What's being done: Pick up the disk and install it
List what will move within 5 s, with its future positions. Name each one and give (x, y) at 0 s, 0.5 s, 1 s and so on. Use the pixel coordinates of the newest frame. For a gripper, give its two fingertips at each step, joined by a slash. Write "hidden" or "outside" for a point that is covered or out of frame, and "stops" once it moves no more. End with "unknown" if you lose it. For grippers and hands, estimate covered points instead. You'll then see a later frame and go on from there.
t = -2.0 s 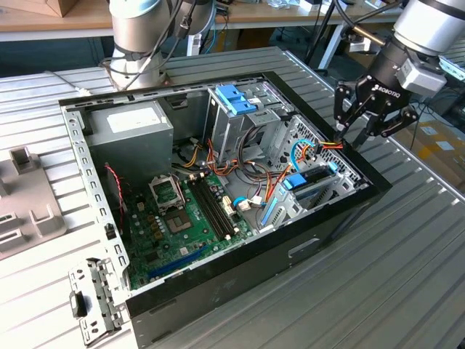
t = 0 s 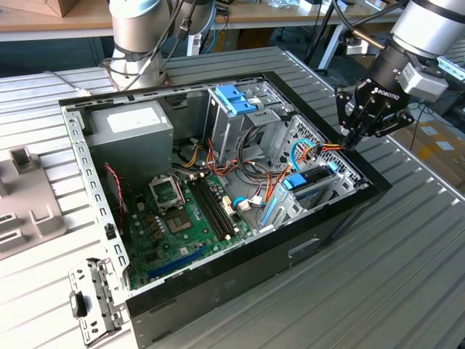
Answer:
black power connector with coloured wires: (345, 147) (345, 147) (343, 145) (339, 146) (336, 148) (333, 149) (331, 152) (329, 153) (327, 155) (325, 156) (322, 157)
gripper: (341, 142)/(352, 146) (344, 143)/(349, 145) (344, 141)/(348, 143) (340, 142)/(344, 143) (336, 143)/(340, 145) (334, 145)/(338, 146) (332, 147)/(335, 148) (331, 149)/(334, 150) (329, 151)/(333, 153) (327, 152)/(331, 154) (322, 154)/(326, 156)

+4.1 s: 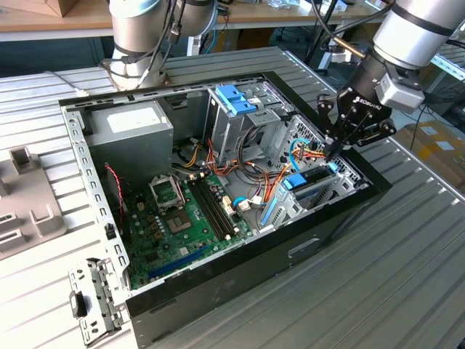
black power connector with coloured wires: (327, 156) (324, 157) (321, 158) (318, 159) (315, 160) (314, 160) (313, 160) stops
gripper: (329, 152)/(333, 153) (326, 153)/(330, 154) (321, 155)/(325, 156) (317, 156)/(321, 158) (316, 156)/(320, 158) stops

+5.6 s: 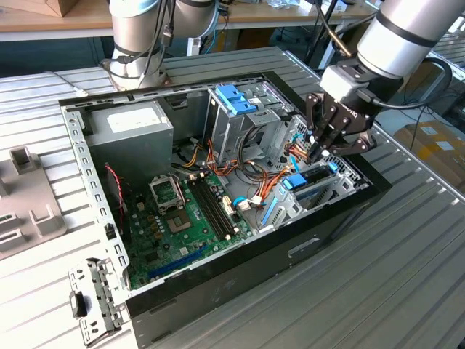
black power connector with coloured wires: (308, 159) (307, 158) (307, 158) (310, 160) (314, 164) (316, 165) stops
gripper: (313, 155)/(316, 158) (312, 153)/(315, 156) (312, 153)/(315, 156) (315, 155)/(318, 159) (320, 159)/(322, 163) (322, 160)/(324, 164) stops

